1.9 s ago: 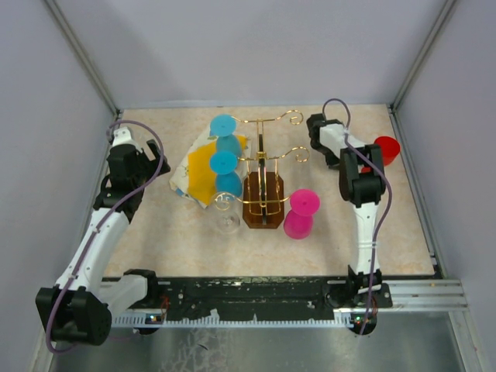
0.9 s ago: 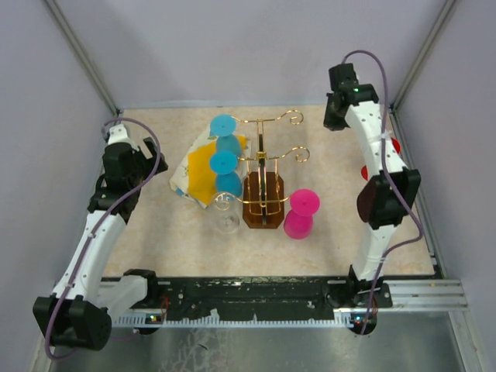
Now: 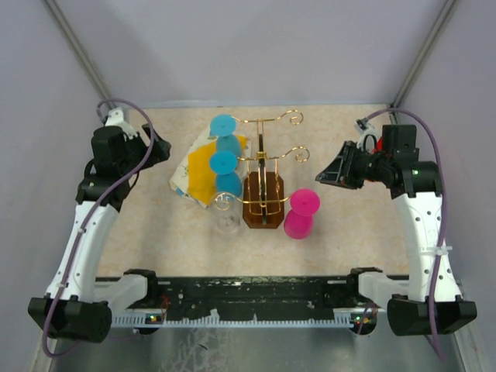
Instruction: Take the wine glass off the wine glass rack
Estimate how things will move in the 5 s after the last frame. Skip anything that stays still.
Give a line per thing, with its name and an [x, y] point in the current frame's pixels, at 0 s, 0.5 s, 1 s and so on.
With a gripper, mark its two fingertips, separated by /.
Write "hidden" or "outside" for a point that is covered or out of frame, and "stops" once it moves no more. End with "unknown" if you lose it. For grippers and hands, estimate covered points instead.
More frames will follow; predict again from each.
pink wine glass: [301, 215] [301, 215] [301, 214] [300, 211] [303, 208] [303, 207] [299, 205] [299, 205] [301, 207] [306, 211] [305, 200]
robot's left gripper: [146, 153]/[169, 144] [166, 145]/[184, 139] [172, 147]/[189, 140] [173, 147]/[189, 140] [175, 147]/[191, 140] [186, 149]/[198, 142] [201, 157]/[208, 152] [209, 160]/[215, 156] [215, 159]/[215, 159] stops
robot's right gripper: [317, 178]/[321, 179] [316, 198]/[321, 199] [314, 201]/[317, 203] [310, 202]/[312, 203] [308, 202]/[308, 202] [307, 200]/[307, 200] [305, 195]/[305, 196] [305, 195]/[305, 195] [306, 199]/[306, 200] [311, 204]/[311, 204] [312, 193]/[312, 194]

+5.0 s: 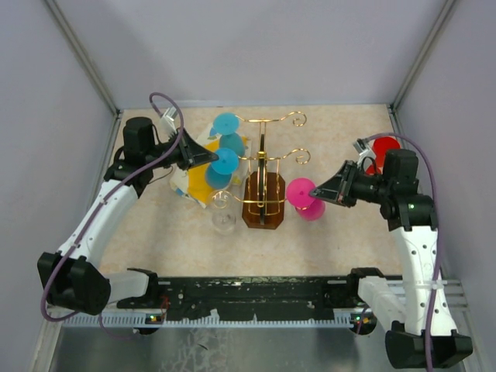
pink wine glass: [305, 199] [300, 198] [298, 197] [297, 197] [297, 197] [296, 197] [297, 197] [296, 198] [295, 198] [287, 207] [292, 224]
blue wine glass: [222, 168] [224, 169] [225, 169] [220, 167] [210, 164] [212, 160] [220, 159] [232, 163] [230, 166] [228, 169] [221, 176]
robot's left gripper: [218, 157]/[218, 157] [220, 158]/[220, 158] [221, 157]/[221, 157] [215, 153]/[215, 153] [202, 151]/[202, 151] [202, 146]/[202, 146] [210, 145]/[210, 145] [226, 149]/[226, 149] [222, 152]/[222, 152] [221, 157]/[221, 157] [217, 165]/[217, 165]
robot's right gripper: [311, 192]/[311, 192] [306, 188]/[307, 188] [306, 189]/[306, 189] [306, 190]/[306, 191] [306, 190]/[306, 190] [306, 190]/[306, 190] [305, 189]/[306, 190] [305, 189]/[305, 189] [304, 192]/[304, 192] [295, 201]/[295, 201] [299, 217]/[299, 217]

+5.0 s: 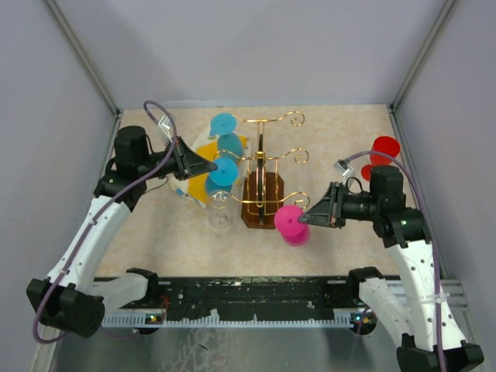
pink wine glass: [292, 226] [311, 229] [338, 229] [353, 210] [366, 151] [385, 102] [412, 93] [397, 107] [390, 113] [383, 123] [377, 128]
blue wine glass: [221, 177] [199, 171] [185, 170] [176, 157] [162, 133] [158, 125] [171, 139] [171, 138] [169, 140] [170, 143] [173, 148]
robot's left gripper: [216, 166]/[216, 166] [200, 161]/[200, 161] [189, 160]/[189, 160] [179, 149]/[179, 149] [167, 115]/[167, 115] [162, 111]/[162, 111] [176, 130]/[176, 130] [174, 128]/[174, 128] [172, 130]/[172, 130] [172, 133]/[172, 133] [174, 138]/[174, 138]
robot's right gripper: [299, 218]/[299, 218] [311, 222]/[311, 222] [329, 221]/[329, 221] [342, 203]/[342, 203] [346, 140]/[347, 140] [358, 103]/[358, 103] [376, 93]/[377, 93] [365, 113]/[365, 113] [359, 122]/[359, 121] [353, 135]/[354, 135] [350, 141]/[350, 140]

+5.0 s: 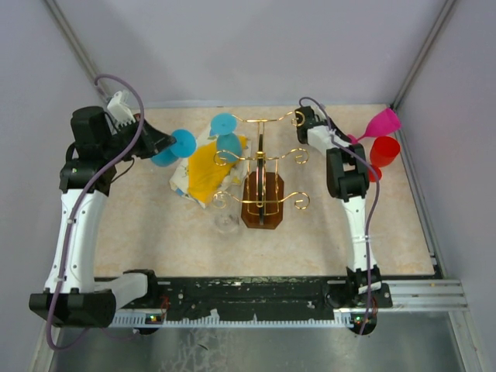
pink wine glass: [377, 128] [364, 130] [354, 131] stops
blue wine glass: [173, 148] [174, 149] [176, 150] [172, 148] [167, 146] [162, 141] [159, 123] [156, 105] [146, 98] [130, 104] [126, 113]
robot's left gripper: [174, 138]/[174, 138] [175, 139]/[175, 139] [177, 141]/[177, 141] [175, 140]/[175, 140] [172, 138]/[172, 138] [166, 130]/[166, 130] [164, 109]/[164, 109] [165, 89]/[165, 89] [157, 86]/[157, 86] [143, 94]/[143, 94] [155, 105]/[155, 105]
robot's right gripper: [349, 141]/[350, 140] [342, 148]/[343, 147] [334, 151]/[337, 148] [321, 154]/[325, 150] [320, 159]/[320, 159] [318, 161]/[319, 161] [307, 166]/[307, 166] [304, 175]/[305, 175] [301, 182]/[308, 181] [301, 187]/[308, 186] [292, 191]/[314, 191]

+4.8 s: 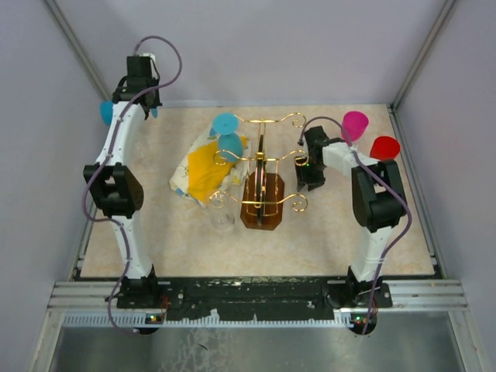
blue wine glass: [124, 112] [131, 114] [138, 113] [133, 115] [130, 120] [136, 123] [147, 123] [154, 125] stops
robot's left gripper: [150, 102]/[150, 102] [156, 108]/[156, 108] [167, 114]/[167, 114] [159, 121]/[159, 121] [157, 127]/[157, 127] [164, 135]/[164, 135] [167, 139]/[172, 142] [173, 136]/[182, 140] [189, 136]/[200, 139] [183, 111]/[195, 111] [189, 108]/[196, 106]
robot's right gripper: [299, 190]/[309, 190] [293, 193]/[318, 192] [295, 194]/[319, 193] [293, 196]/[317, 195] [290, 195]/[314, 195] [288, 194]/[312, 194] [288, 194]/[311, 194] [287, 194]/[311, 194] [290, 196]/[314, 195] [297, 192]/[321, 192] [303, 201]/[327, 203]

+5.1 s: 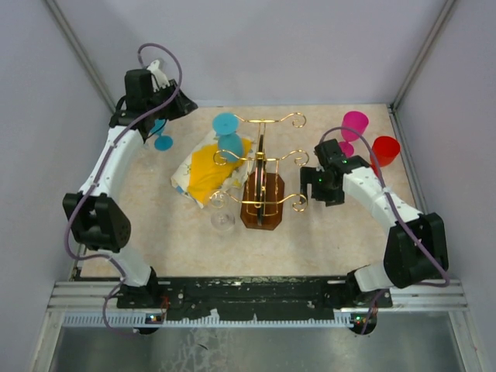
light blue wine glass: [228, 137] [228, 137] [229, 137] [229, 137] [228, 130] [221, 124] [222, 122] [227, 125] [225, 136] [178, 143] [140, 164]
robot's left gripper: [191, 107]/[195, 106] [204, 117]/[206, 116] [212, 123]/[214, 120] [216, 125]/[219, 123] [221, 124]/[221, 124] [215, 113]/[215, 113] [209, 108]/[209, 108] [219, 114]/[219, 114] [215, 123]/[215, 123] [181, 132]/[181, 132] [137, 164]/[137, 164]
robot's right gripper: [302, 203]/[326, 204] [300, 204]/[325, 206] [300, 204]/[325, 206] [299, 205]/[324, 207] [299, 206]/[324, 208] [299, 209]/[325, 211] [299, 209]/[324, 211] [298, 209]/[324, 211] [299, 212]/[325, 214] stops

